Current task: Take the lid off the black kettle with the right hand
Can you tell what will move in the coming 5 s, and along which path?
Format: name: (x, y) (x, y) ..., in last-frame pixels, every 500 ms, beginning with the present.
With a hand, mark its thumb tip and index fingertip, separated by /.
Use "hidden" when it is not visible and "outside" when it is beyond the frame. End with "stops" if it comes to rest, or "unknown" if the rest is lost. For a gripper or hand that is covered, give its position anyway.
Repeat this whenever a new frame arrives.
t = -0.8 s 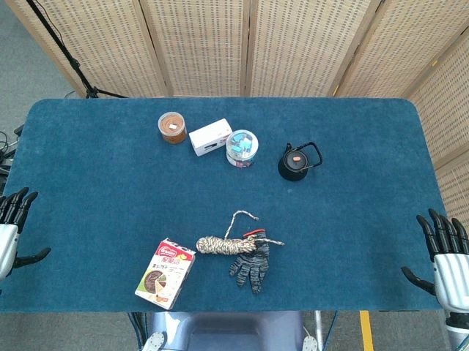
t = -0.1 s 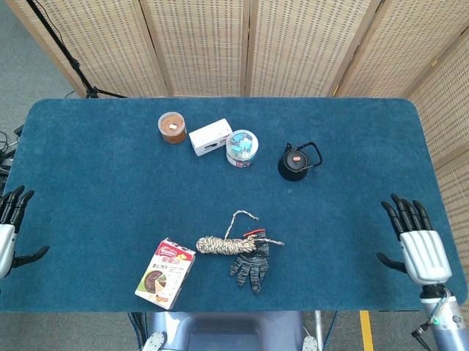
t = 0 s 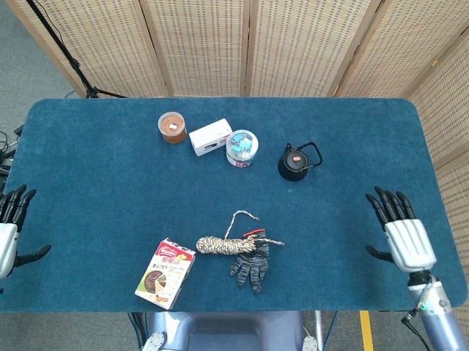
black kettle lid with brown knob: (296, 159) (296, 159) (296, 159) (296, 159) (296, 159) (296, 159) (296, 159) (296, 159) (296, 159) (297, 157) (307, 179)
right robot hand: (366, 246)/(367, 195) (317, 192)/(315, 164) (301, 172)/(299, 148) (297, 167)/(294, 145) (295, 164)/(292, 145) (295, 163)/(291, 147) (295, 162)/(291, 149) (296, 162)/(295, 151) (296, 160)/(295, 151) (297, 158)/(295, 149) (307, 181)/(305, 171)

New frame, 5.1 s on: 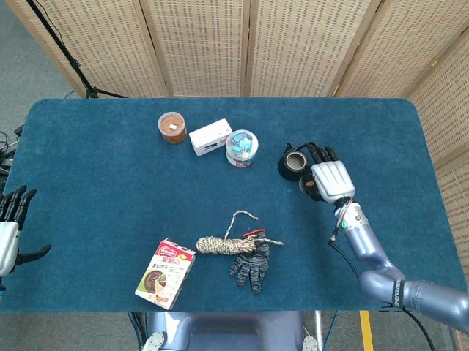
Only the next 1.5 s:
black kettle lid with brown knob: (309, 184) (311, 209) (304, 218) (304, 218)
right robot hand: (309, 187)/(307, 176) (311, 213)/(306, 197) (309, 219)/(296, 193) (336, 238)/(326, 191)

